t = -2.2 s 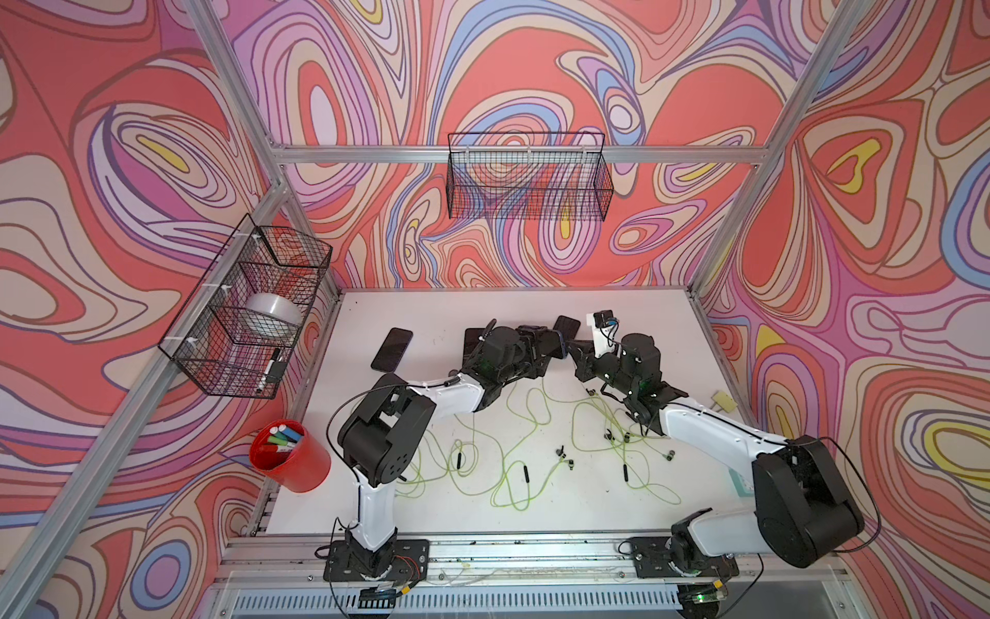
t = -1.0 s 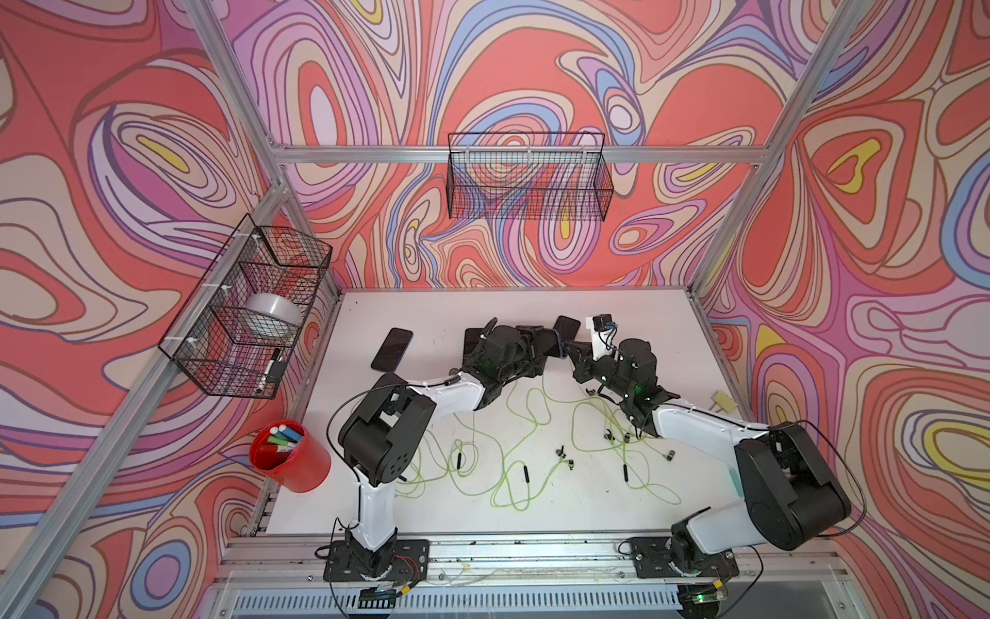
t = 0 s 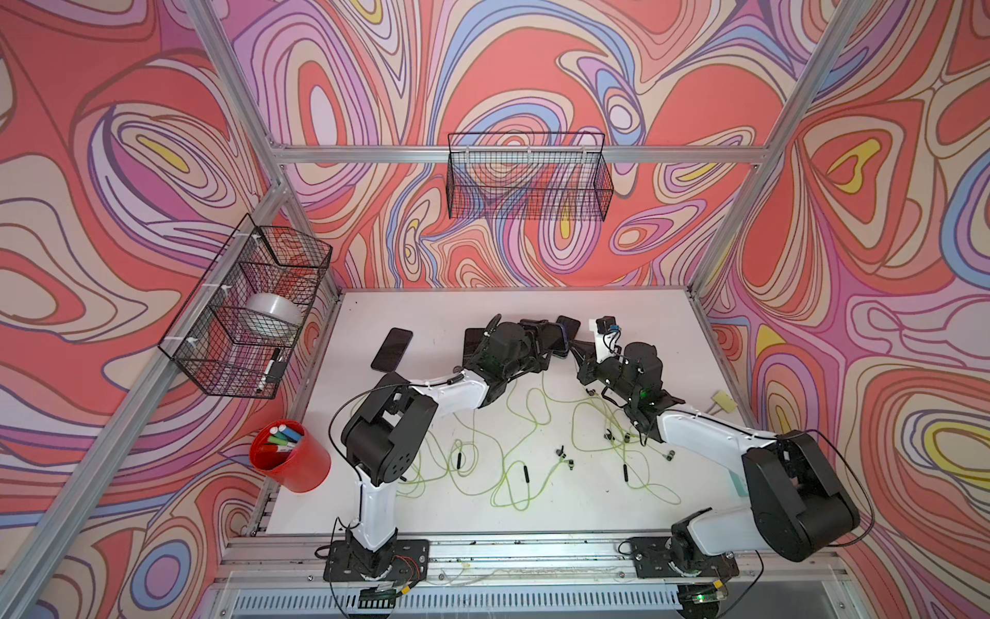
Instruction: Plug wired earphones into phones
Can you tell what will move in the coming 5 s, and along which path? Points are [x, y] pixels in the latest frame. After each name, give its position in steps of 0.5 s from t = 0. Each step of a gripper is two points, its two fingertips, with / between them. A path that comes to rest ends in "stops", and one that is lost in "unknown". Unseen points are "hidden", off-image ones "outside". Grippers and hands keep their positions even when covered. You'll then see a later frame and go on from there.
robot's right gripper: [569, 344]/[571, 343] [567, 341]/[569, 340] [566, 332]/[568, 331] [572, 326]/[573, 325] [575, 326]/[577, 325] [573, 329]/[575, 328] [572, 329]/[574, 328] [571, 327]/[573, 326] [569, 326]/[571, 325] [567, 324]/[569, 323] [592, 313]/[610, 311]

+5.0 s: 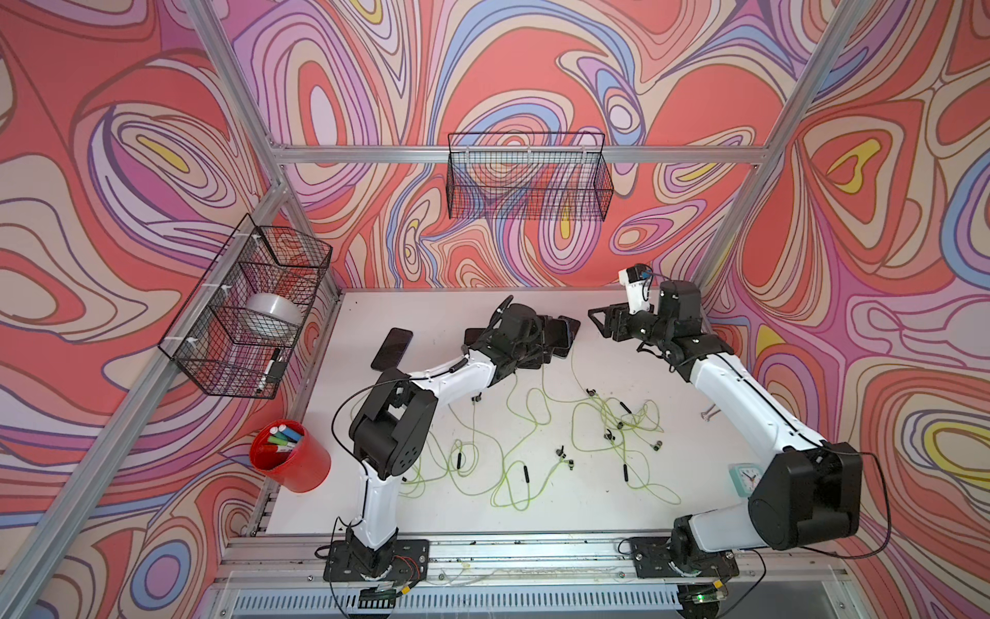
black smartphone: [555, 334] [563, 339] [566, 344] [566, 342] [615, 321] [661, 322] [658, 348] [647, 348] stops
green wired earphones: [622, 413] [622, 413] [622, 413] [622, 413] [630, 407] [642, 406] stops
robot's left gripper: [553, 345]/[551, 319] [555, 348]/[566, 324] [557, 351]/[571, 330] [556, 351]/[572, 330] [544, 343]/[566, 316] [519, 334]/[541, 307] [519, 339]/[545, 320] [507, 348]/[532, 333] [485, 359]/[507, 343] [473, 357]/[495, 341] [477, 353]/[498, 337]
robot's right gripper: [590, 313]/[609, 309] [584, 341]/[598, 344] [577, 337]/[585, 340] [575, 339]/[576, 340] [616, 326]/[617, 327] [711, 310]/[713, 312] [671, 354]/[672, 355] [654, 352]/[665, 363] [585, 347]/[602, 349] [537, 369]/[548, 369] [545, 372]/[545, 372]

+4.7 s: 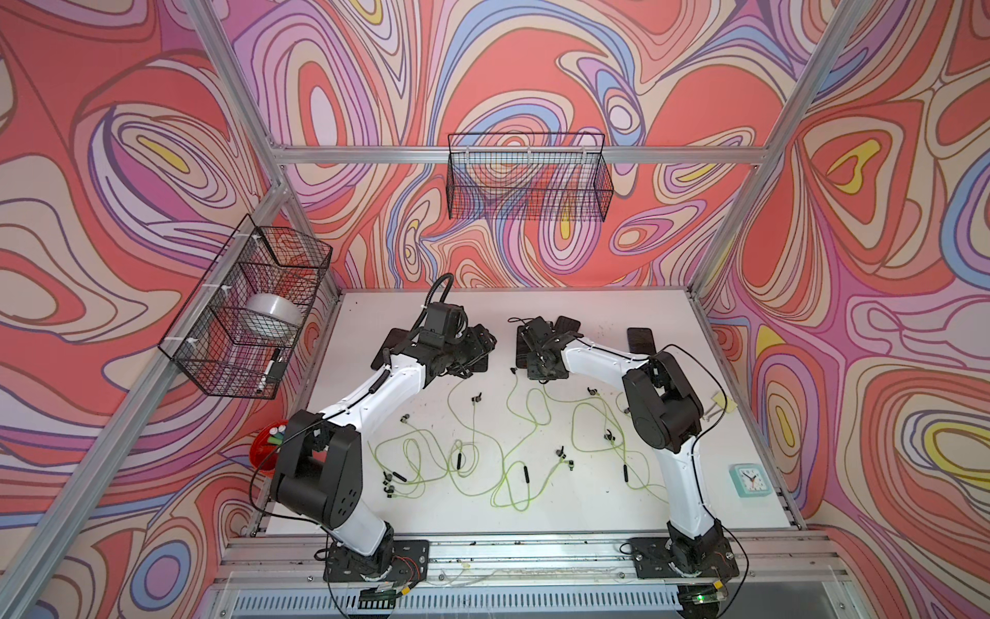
robot's left gripper: [472, 356]/[494, 340] [486, 350]/[507, 335] [515, 337]/[529, 320] [523, 339]/[531, 324] [523, 343]/[528, 332] [524, 340]/[526, 335] [524, 341]/[525, 338] [521, 341]/[522, 339] [491, 348]/[492, 346] [456, 363]/[458, 359] [455, 365]/[457, 361]
robot's right gripper: [544, 371]/[545, 371] [554, 379]/[555, 379] [541, 370]/[541, 370] [521, 355]/[521, 355] [529, 356]/[529, 356] [528, 355]/[528, 355] [527, 356]/[527, 356] [532, 348]/[540, 352] [524, 373]/[532, 370] [508, 381]/[516, 374] [507, 383]/[515, 377]

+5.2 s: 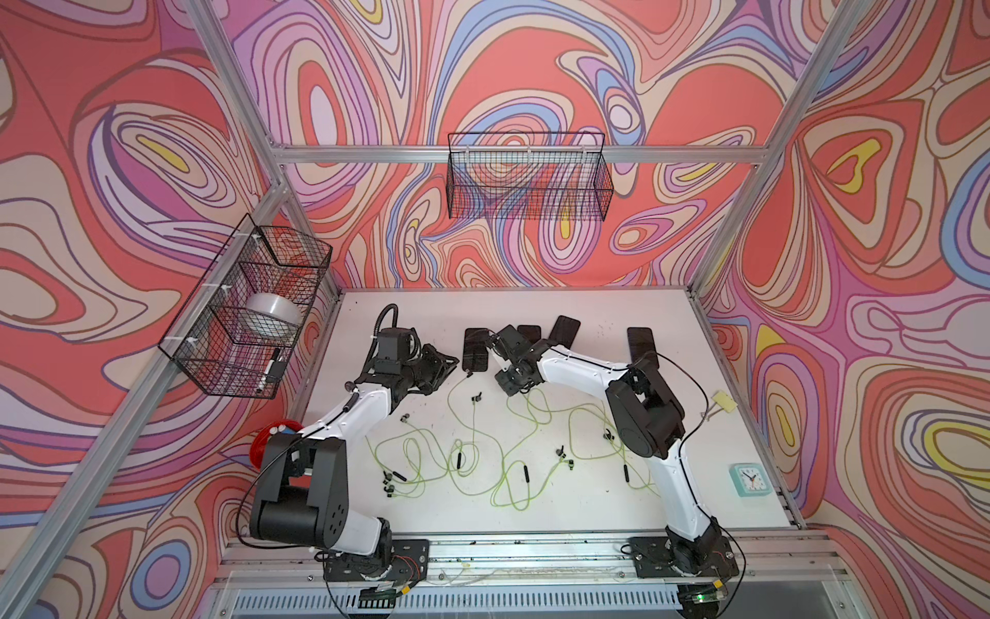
robot's left gripper: [455, 365]/[457, 361] [459, 361]/[463, 352] [505, 355]/[507, 347] [533, 360]/[535, 356] [536, 359]/[538, 356] [540, 301]/[562, 299] [547, 335]/[573, 342] [547, 341]/[575, 350] [545, 343]/[571, 352] [547, 347]/[571, 355] [554, 337]/[585, 341]
robot's right gripper: [507, 382]/[514, 378] [512, 381]/[514, 380] [534, 348]/[534, 348] [532, 341]/[533, 341] [533, 339]/[533, 340] [585, 346]/[586, 347] [595, 373]/[596, 374] [600, 386]/[601, 387] [599, 383]/[600, 383] [593, 354]/[594, 355] [591, 337]/[592, 338]

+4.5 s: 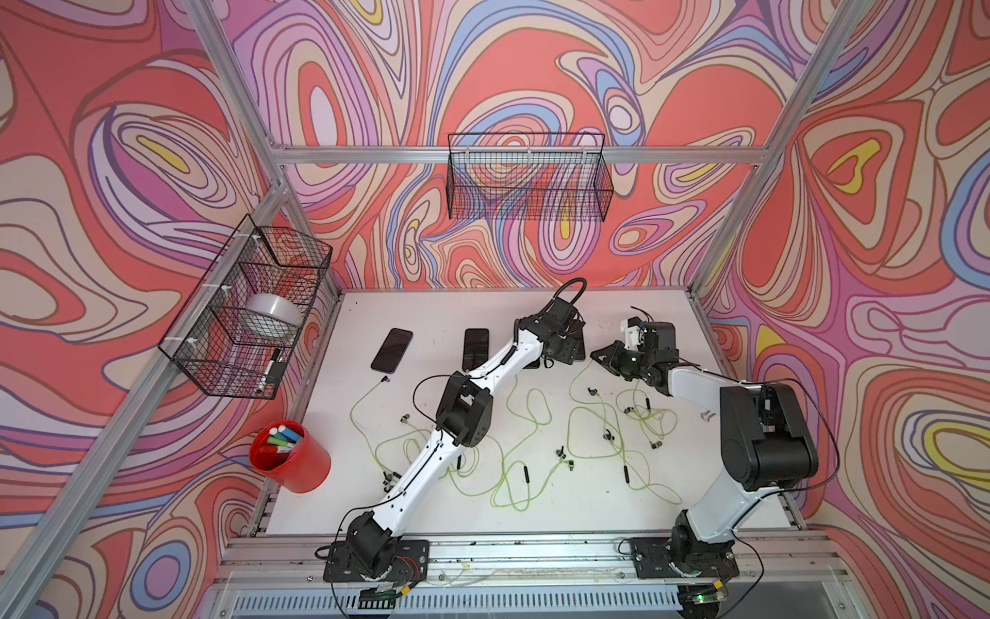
black smartphone: [565, 340] [563, 341] [562, 342] [562, 342] [565, 344] [568, 346] [568, 344] [560, 352] [552, 366] stops
robot's left gripper: [547, 347]/[571, 355] [554, 337]/[585, 341] [547, 341]/[575, 344] [540, 342]/[570, 348] [553, 348]/[568, 353] [541, 355]/[571, 362] [553, 323]/[585, 329] [544, 336]/[574, 343] [537, 343]/[567, 355] [538, 352]/[567, 366] [535, 363]/[561, 380]
robot's right gripper: [593, 354]/[594, 355] [591, 337]/[592, 338] [574, 345]/[574, 346] [587, 362]/[588, 363] [596, 356]/[597, 357] [590, 347]/[591, 348] [585, 318]/[585, 318] [575, 326]/[575, 327] [572, 350]/[573, 351] [606, 323]/[607, 324] [613, 336]/[615, 336]

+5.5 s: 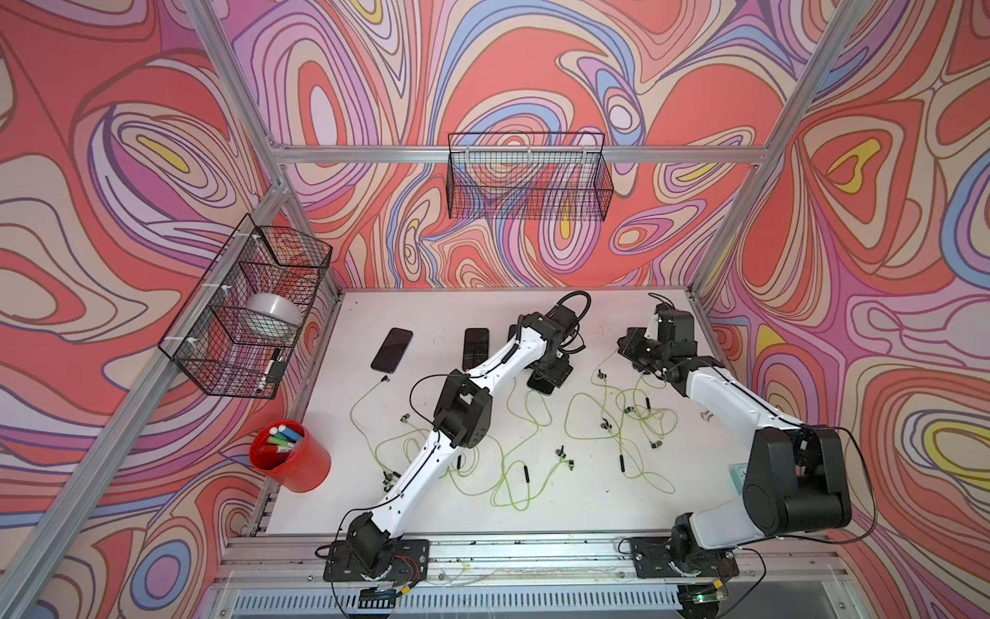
black smartphone: [548, 371] [546, 373] [546, 374] [552, 368] [540, 344] [517, 348] stops
robot's left gripper: [536, 369]/[559, 384] [536, 372]/[556, 385] [536, 374]/[557, 386] [539, 368]/[563, 374] [532, 341]/[556, 333] [502, 360]/[514, 337] [508, 360]/[518, 335] stops
robot's right gripper: [620, 341]/[621, 342] [622, 346]/[623, 347] [624, 354]/[626, 356] [607, 368]/[609, 369] [580, 390]/[581, 390] [551, 372]/[552, 372] [538, 355]/[539, 355] stops

